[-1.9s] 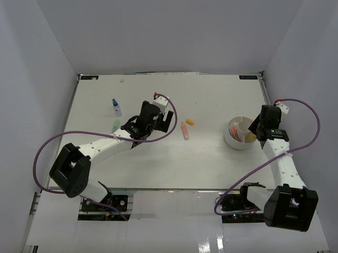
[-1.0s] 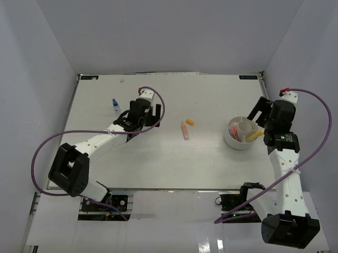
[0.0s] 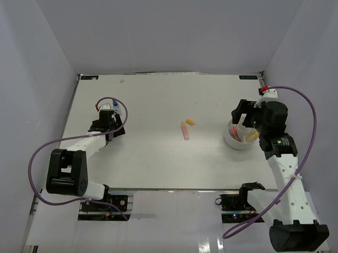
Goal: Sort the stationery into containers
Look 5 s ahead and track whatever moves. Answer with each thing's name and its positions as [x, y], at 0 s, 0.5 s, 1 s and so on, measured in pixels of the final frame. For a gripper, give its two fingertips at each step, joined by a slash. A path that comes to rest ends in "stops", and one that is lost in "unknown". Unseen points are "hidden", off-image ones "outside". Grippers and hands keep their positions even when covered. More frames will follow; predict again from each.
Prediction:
green highlighter: hidden hidden hidden hidden [170, 122] [182, 125] [185, 124] [188, 124] hidden hidden hidden
robot's left gripper: [105, 134]/[119, 130] [109, 137]/[120, 134] [116, 137]/[120, 136] [135, 140]/[139, 140] [165, 130]/[168, 133] [177, 128]/[180, 132] [179, 127]/[182, 131] [178, 121]/[187, 135] [150, 111]/[165, 116] [148, 113]/[162, 116] [148, 113]/[162, 117]
robot's right gripper: [233, 112]/[251, 113] [233, 112]/[251, 112] [233, 111]/[252, 112] [224, 114]/[241, 111] [200, 119]/[212, 116] [190, 118]/[201, 115] [190, 117]/[195, 116] [194, 116]/[197, 116] [236, 121]/[240, 121] [256, 127]/[261, 128] [257, 127]/[261, 128]

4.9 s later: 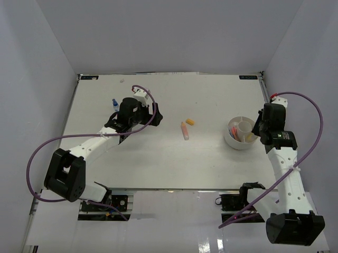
orange highlighter: [185, 131] [185, 131] [185, 131] [185, 131] [185, 131] hidden hidden hidden [171, 115] [169, 115] [167, 113]
robot's left gripper: [148, 113]/[162, 117] [148, 113]/[162, 117] [148, 114]/[162, 117] [148, 114]/[162, 117] [145, 116]/[160, 117] [134, 121]/[150, 120] [133, 127]/[149, 125] [137, 130]/[152, 127] [147, 128]/[159, 124] [156, 118]/[168, 115] [163, 117]/[171, 116]
robot's right gripper: [257, 127]/[262, 129] [257, 124]/[261, 126] [255, 126]/[261, 128] [250, 122]/[264, 127] [207, 121]/[221, 118] [187, 138]/[198, 135] [183, 139]/[192, 136] [185, 137]/[189, 136] [178, 131]/[182, 129] [168, 126]/[172, 124] [165, 125]/[170, 123]

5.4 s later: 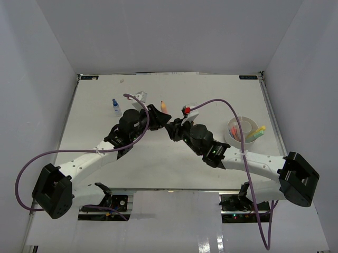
orange highlighter: [165, 112] [165, 111] [146, 107] [148, 113] [150, 117] [151, 118] [151, 117] [151, 115] [151, 115] [151, 115] [152, 112]
orange highlighter cap: [190, 122] hidden [190, 122] [190, 122] [190, 122] [190, 122] [180, 115] [155, 95] [153, 97] [152, 101] [153, 99]
robot's left gripper: [167, 116]/[171, 116] [167, 116]/[169, 115] [148, 112]/[150, 112] [150, 121]/[152, 122] [151, 122]/[153, 123] [152, 123]/[153, 124] [153, 122]/[155, 123] [153, 119]/[154, 121] [152, 119]/[154, 121] [152, 119]/[154, 120] [154, 115]/[156, 116]
robot's right gripper: [165, 124]/[169, 123] [166, 126]/[176, 122] [186, 119]/[199, 114] [183, 123]/[191, 116] [185, 124]/[192, 116] [188, 123]/[190, 120] [174, 110]/[178, 107] [152, 98]/[157, 97] [151, 98]/[155, 97] [150, 102]/[154, 102] [150, 101]/[155, 100]

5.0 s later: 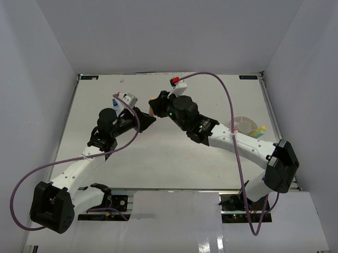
orange highlighter: [152, 112] [154, 109] [155, 110] [156, 111] [157, 113] [157, 115] [157, 119] [161, 131] hidden hidden hidden
orange highlighter cap: [153, 100] [155, 98] [156, 99] [157, 100] [157, 102] [158, 105] [158, 109] hidden hidden hidden hidden
robot's left gripper: [153, 116]/[155, 117] [156, 112]/[158, 114] [157, 113]/[159, 114] [159, 114]/[160, 115] [159, 115]/[161, 117] [159, 117]/[161, 119] [159, 122]/[161, 124] [162, 125]/[166, 130] [160, 123]/[169, 133] [145, 109]/[159, 114] [136, 115]/[151, 117]
robot's right gripper: [150, 102]/[154, 101] [152, 100]/[156, 99] [153, 102]/[157, 101] [154, 105]/[159, 103] [155, 108]/[159, 107] [155, 110]/[160, 109] [156, 112]/[160, 111] [158, 122]/[162, 121] [171, 121]/[176, 120] [237, 111]/[242, 113] [259, 118]/[264, 120]

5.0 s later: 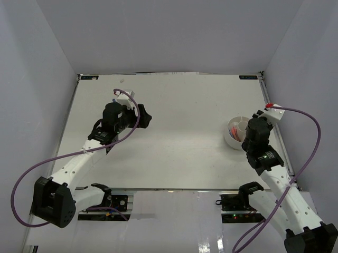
small bottle with blue top: [117, 108] [117, 108] [117, 108] [117, 108] [117, 108] [117, 108] [117, 108] [117, 108] [119, 107] [131, 105] [148, 108]
robot's left gripper: [136, 115]/[151, 117] [135, 115]/[150, 117] [134, 115]/[150, 117] [120, 113]/[137, 109] [103, 112]/[118, 105] [109, 115]/[123, 112] [112, 112]/[125, 110] [114, 112]/[125, 111] [118, 110]/[123, 109] [124, 106]/[129, 107] [150, 112]/[154, 116]
robot's right gripper: [259, 118]/[264, 120] [256, 127]/[260, 130] [249, 125]/[261, 132] [237, 105]/[257, 109] [218, 116]/[235, 116] [212, 119]/[229, 117] [210, 119]/[226, 116] [209, 119]/[226, 116] [209, 121]/[225, 118] [203, 124]/[218, 118] [181, 124]/[192, 110]

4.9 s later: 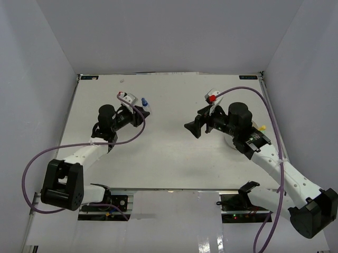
small bottle with blue top: [146, 106] [156, 117] [157, 120] hidden hidden hidden hidden hidden hidden [245, 127] [245, 126]
robot's left gripper: [145, 109]/[149, 112] [156, 120]/[159, 125] [158, 124]/[160, 129] [158, 124]/[160, 129] [155, 118]/[162, 132] [140, 110]/[154, 117] [132, 110]/[147, 114] [130, 111]/[146, 114] [130, 111]/[146, 114] [125, 104]/[142, 106] [96, 107]/[116, 107]
robot's right gripper: [185, 124]/[197, 111] [167, 120]/[174, 106] [153, 122]/[156, 110] [152, 119]/[153, 116] [163, 118]/[165, 114] [231, 101]/[236, 100] [250, 108]/[256, 109] [247, 117]/[252, 119] [243, 117]/[253, 120] [252, 94]/[275, 99] [274, 116]/[301, 120]

